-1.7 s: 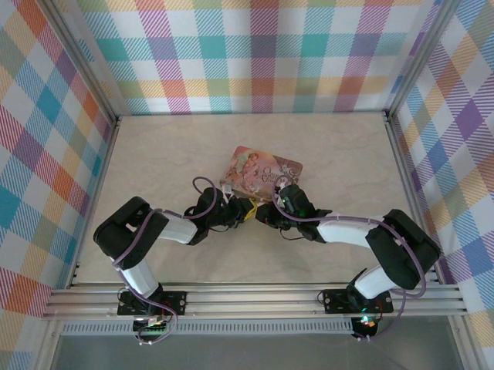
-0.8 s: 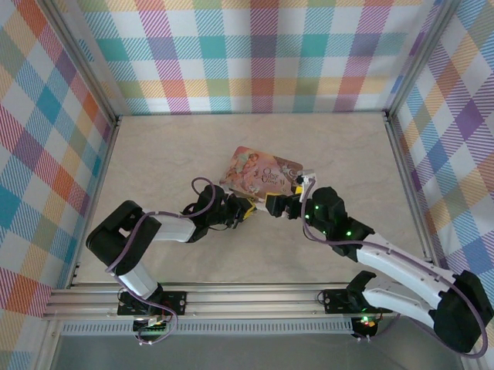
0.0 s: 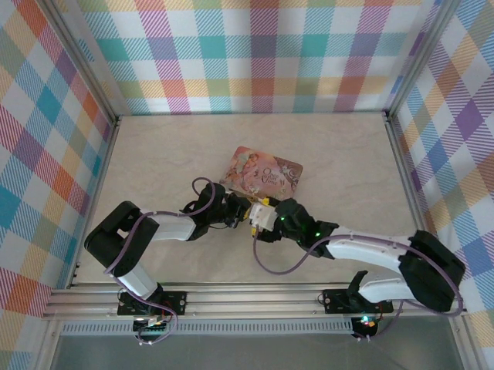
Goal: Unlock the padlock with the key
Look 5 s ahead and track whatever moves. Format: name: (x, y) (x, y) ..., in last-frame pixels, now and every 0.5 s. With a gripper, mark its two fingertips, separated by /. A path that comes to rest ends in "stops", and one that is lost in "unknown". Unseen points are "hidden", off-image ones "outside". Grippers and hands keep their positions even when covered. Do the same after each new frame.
small blue padlock: hidden hidden hidden hidden hidden hidden (255, 207) (256, 207) (259, 206) (264, 205) (266, 207)
small silver key: hidden hidden hidden hidden hidden hidden hidden (258, 214) (261, 214) (267, 213) (269, 215)
robot's left gripper: (253, 208)/(253, 206) (253, 208)/(254, 206) (253, 208)/(254, 206) (253, 208)/(253, 206) (253, 207)/(253, 206) (253, 207)/(253, 206) (253, 207)/(253, 206) (253, 208)/(254, 205) (248, 213)/(253, 204) (240, 212)/(248, 199) (219, 187)/(232, 173)
robot's right gripper: (255, 226)/(263, 204) (255, 224)/(258, 208) (255, 218)/(257, 209) (255, 211)/(256, 210) (256, 210)/(256, 209) (255, 210)/(255, 210) (256, 210)/(257, 210) (257, 211)/(258, 210) (264, 212)/(264, 212) (268, 213)/(268, 212) (269, 216)/(269, 216)

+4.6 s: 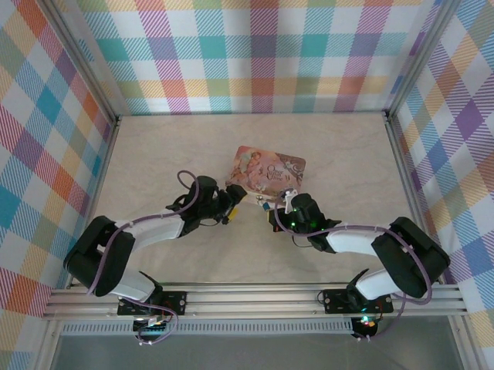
pink illustrated tin box: (266, 176) (266, 177) (267, 174) (264, 176) (260, 178) (256, 181) stops
small silver key: (269, 213) (269, 215) (269, 211) (264, 211) (259, 211) (256, 212) (257, 214) stops
robot's left gripper: (236, 209)/(246, 195) (218, 183)/(232, 170) (227, 173)/(243, 164) (232, 175)/(244, 169) (229, 182)/(241, 176) (222, 197)/(235, 190) (219, 190)/(234, 183) (242, 188)/(257, 182) (244, 192)/(259, 187) stops
robot's right gripper: (269, 213)/(269, 213) (270, 216)/(270, 216) (270, 212)/(270, 212) (272, 213)/(277, 215) (274, 201)/(284, 203) (270, 194)/(281, 195) (270, 205)/(282, 204) (265, 207)/(276, 205) (260, 206)/(268, 203) (260, 207)/(266, 205) (260, 206)/(264, 204)

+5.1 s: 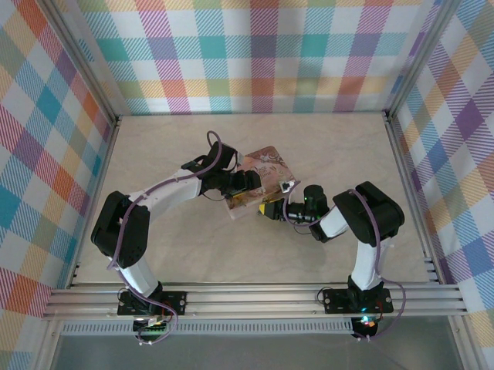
small blue padlock: (261, 209) (263, 211) (264, 211) (265, 210) (265, 208) (266, 206) (270, 200) (276, 197) (284, 202) (292, 230) (293, 244)
small silver key: (259, 216) (260, 217) (261, 218) (262, 217) (262, 215) (262, 212) (266, 206) (272, 202) (280, 208) (289, 237) (292, 252)
robot's left gripper: (244, 192)/(259, 186) (244, 192)/(259, 186) (244, 192)/(259, 186) (244, 191)/(259, 186) (244, 191)/(259, 186) (245, 191)/(259, 186) (245, 191)/(260, 186) (242, 192)/(257, 186) (230, 186)/(248, 177) (209, 189)/(231, 180) (193, 190)/(216, 181)
robot's right gripper: (260, 206)/(264, 205) (262, 207)/(264, 206) (265, 206)/(266, 206) (267, 204)/(267, 204) (268, 202)/(268, 203) (269, 199)/(270, 199) (272, 196)/(273, 196) (279, 191)/(280, 191) (290, 195)/(291, 195) (298, 223)/(298, 223) (290, 243)/(290, 243)

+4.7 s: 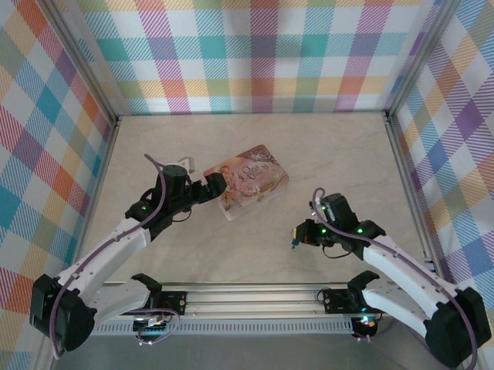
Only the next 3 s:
small blue padlock: (295, 240) (291, 247) (289, 251) stops
small silver key: (293, 248) (290, 255) (289, 259) stops
robot's left gripper: (200, 188)/(222, 180) (192, 190)/(215, 181) (189, 192)/(213, 183) (166, 184)/(193, 175) (141, 192)/(168, 181) (153, 188)/(181, 185) (155, 184)/(181, 182)
robot's right gripper: (295, 234)/(295, 234) (289, 244)/(290, 244) (285, 242)/(291, 242) (290, 204)/(311, 203) (323, 182)/(350, 184) (326, 182)/(351, 182) (326, 176)/(352, 176)

